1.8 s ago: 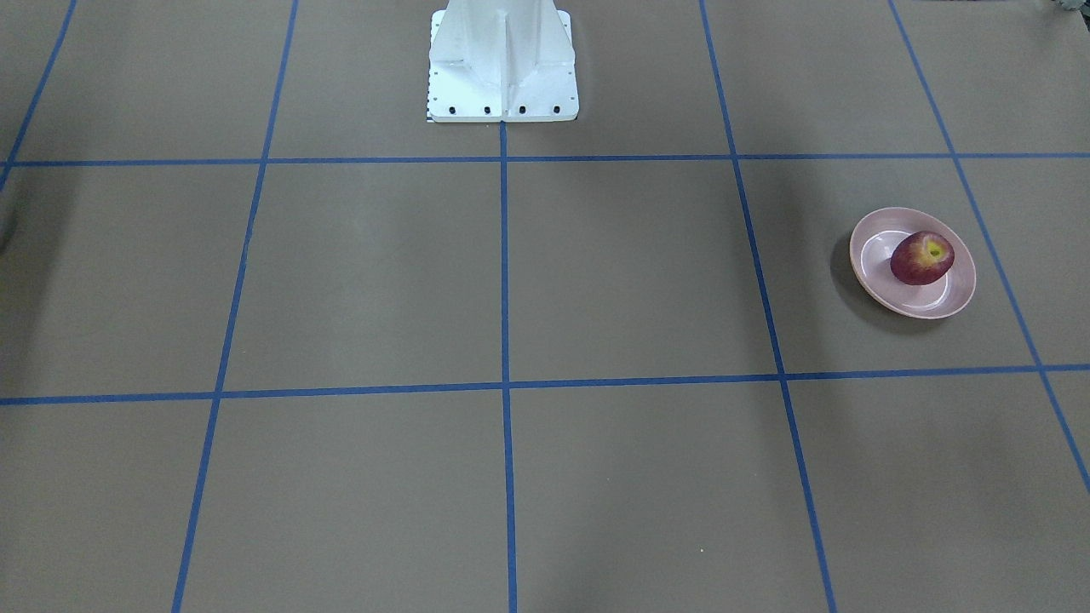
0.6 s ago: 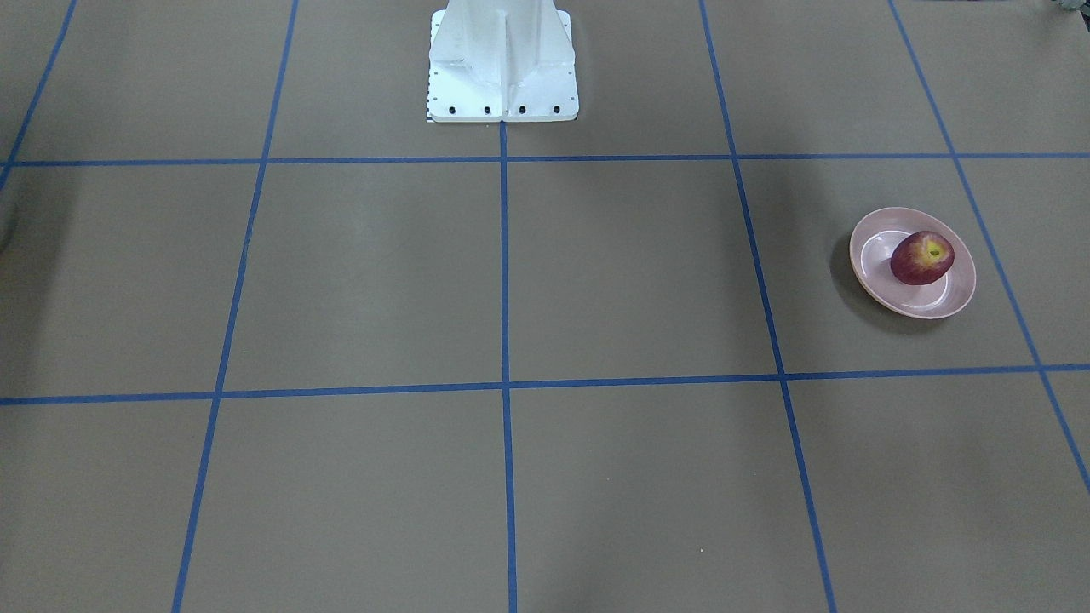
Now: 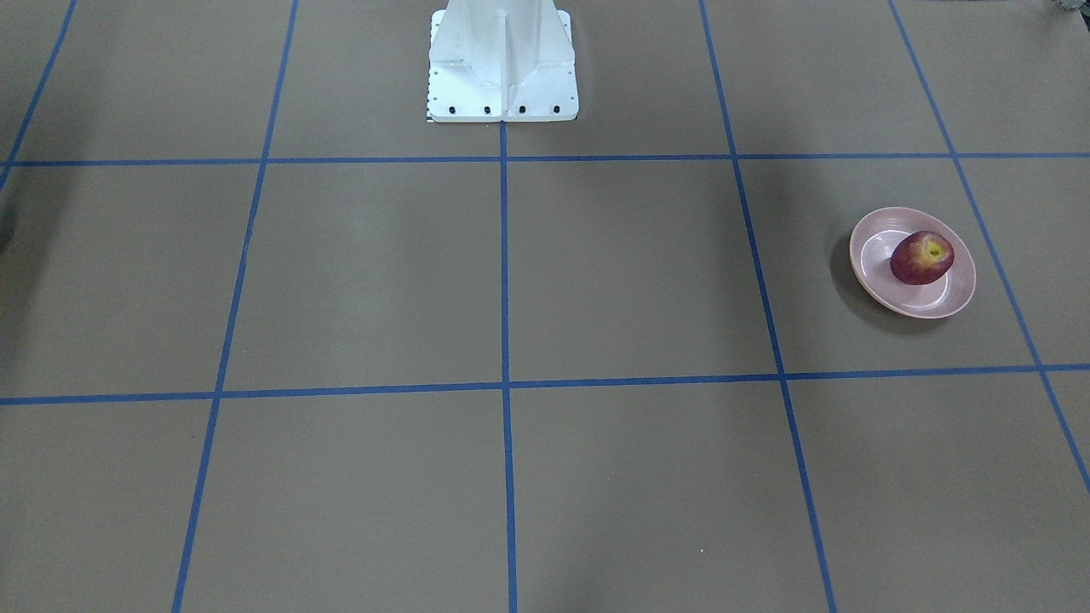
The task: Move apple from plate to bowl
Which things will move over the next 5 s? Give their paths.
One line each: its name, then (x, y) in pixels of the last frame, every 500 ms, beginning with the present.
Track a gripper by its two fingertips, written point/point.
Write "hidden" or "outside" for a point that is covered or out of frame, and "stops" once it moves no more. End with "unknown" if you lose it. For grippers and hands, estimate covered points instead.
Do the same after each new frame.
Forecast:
small pink bowl: hidden hidden hidden hidden hidden hidden hidden (22, 322) (211, 329) (433, 336) (480, 328)
robot's right gripper: outside outside outside outside outside outside outside outside (155, 370)/(153, 370) (390, 336)/(387, 336) (452, 311)/(449, 312)

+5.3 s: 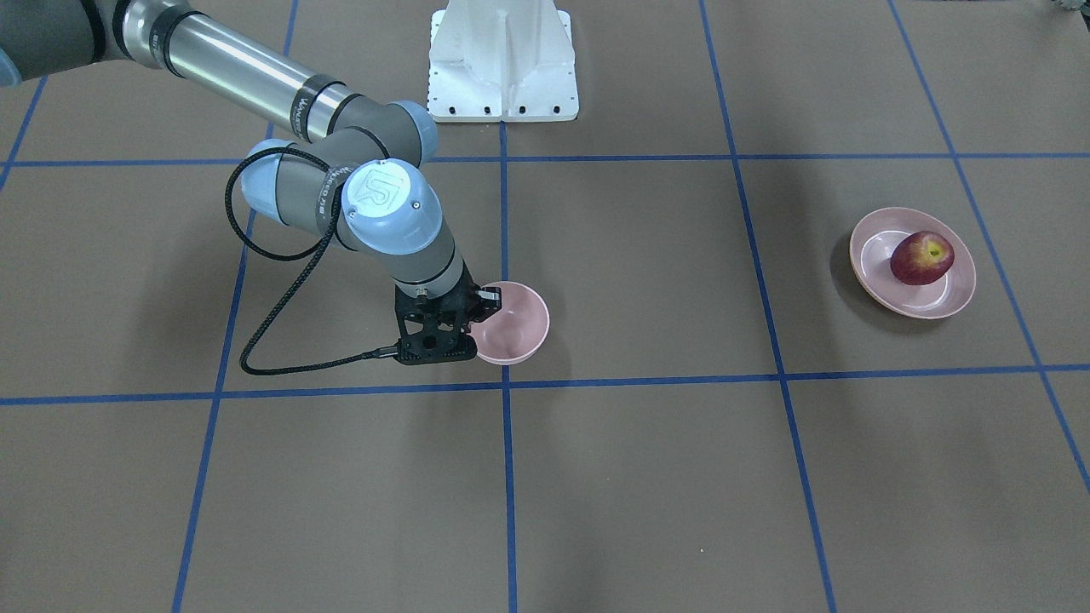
red apple: (921, 257) (921, 257) (921, 257) (921, 257) (921, 257) (921, 257) (921, 257) (921, 257) (921, 257) (920, 257) (842, 258)
robot's left gripper: outside outside outside outside/(1044, 246) (1014, 236)/(955, 236) (978, 246)/(921, 247) (971, 263)/(916, 263) (962, 265)/(908, 264) (949, 264)/(895, 263) (941, 265)/(896, 264) (933, 251)/(886, 249)
robot's right gripper: (460, 322)/(458, 322) (463, 324)/(460, 324) (479, 308)/(423, 313) (348, 312)/(278, 317) (250, 314)/(178, 323) (228, 311)/(156, 321) stops

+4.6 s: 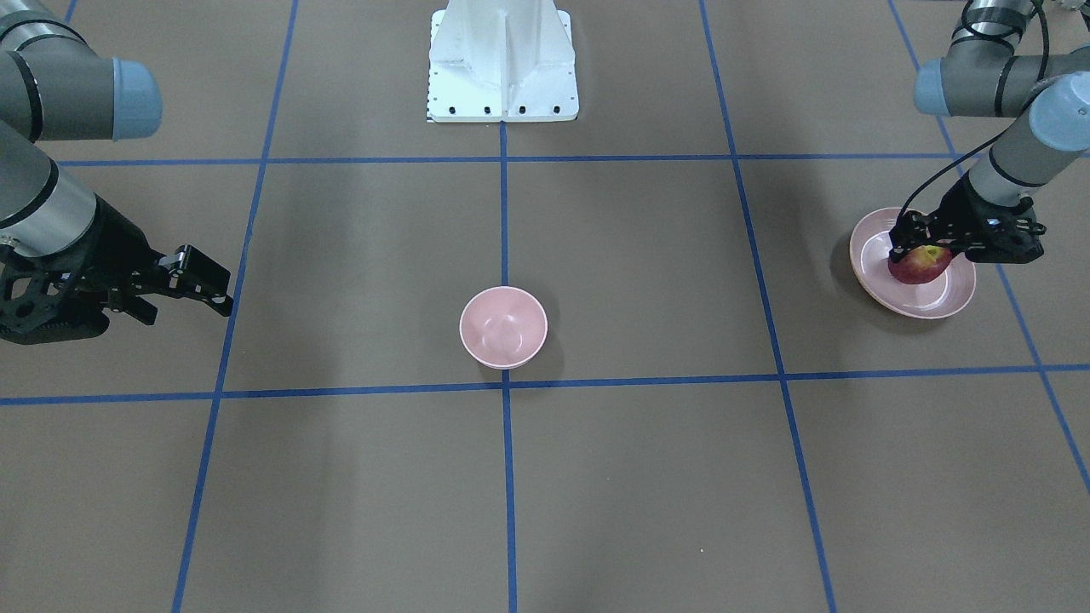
red apple: (920, 257) (827, 258) (733, 258) (640, 259) (573, 293) (522, 319) (514, 322) (506, 325) stops
robot's left gripper: (941, 265)/(896, 264) (929, 247)/(881, 245) (870, 242)/(819, 244) (689, 249)/(635, 261) (564, 300)/(509, 320) (531, 315)/(480, 333) (525, 313)/(476, 331) (525, 318)/(476, 337) stops
robot's right gripper: (230, 308)/(157, 318) (226, 308)/(154, 317) (193, 315)/(119, 325) (121, 321)/(43, 334) (102, 320)/(22, 333) stops

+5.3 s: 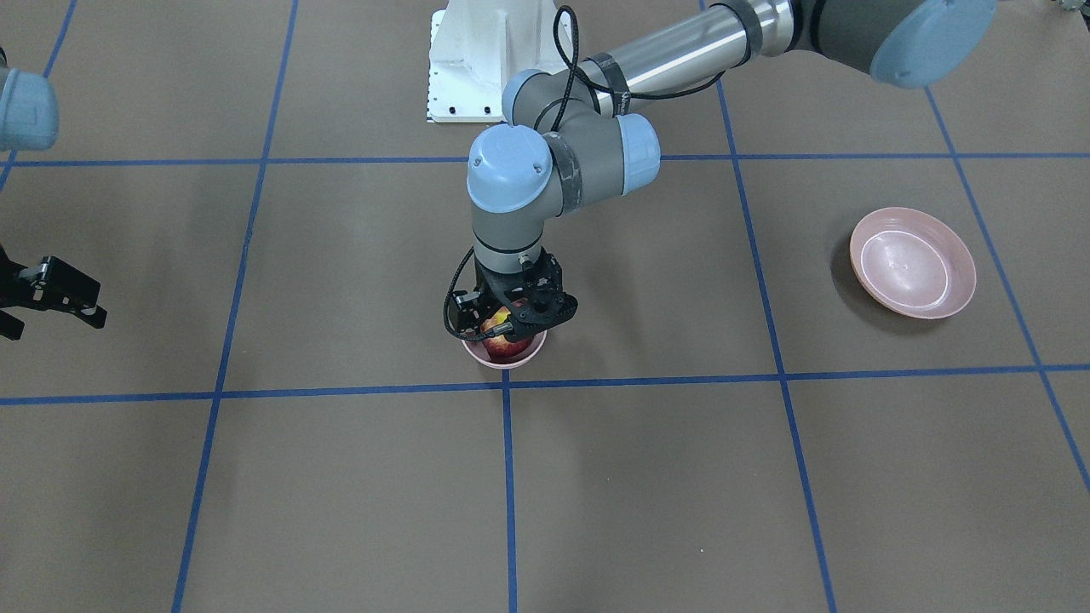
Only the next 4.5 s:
robot's left gripper: (531, 319)/(475, 343) (529, 317)/(470, 340) (578, 319)/(511, 332) (774, 317)/(699, 315) (1058, 325)/(968, 315) outside outside outside stops
robot's right gripper: (100, 322)/(20, 335) (98, 323)/(18, 335) (73, 330)/outside (31, 343)/outside outside outside outside outside outside outside

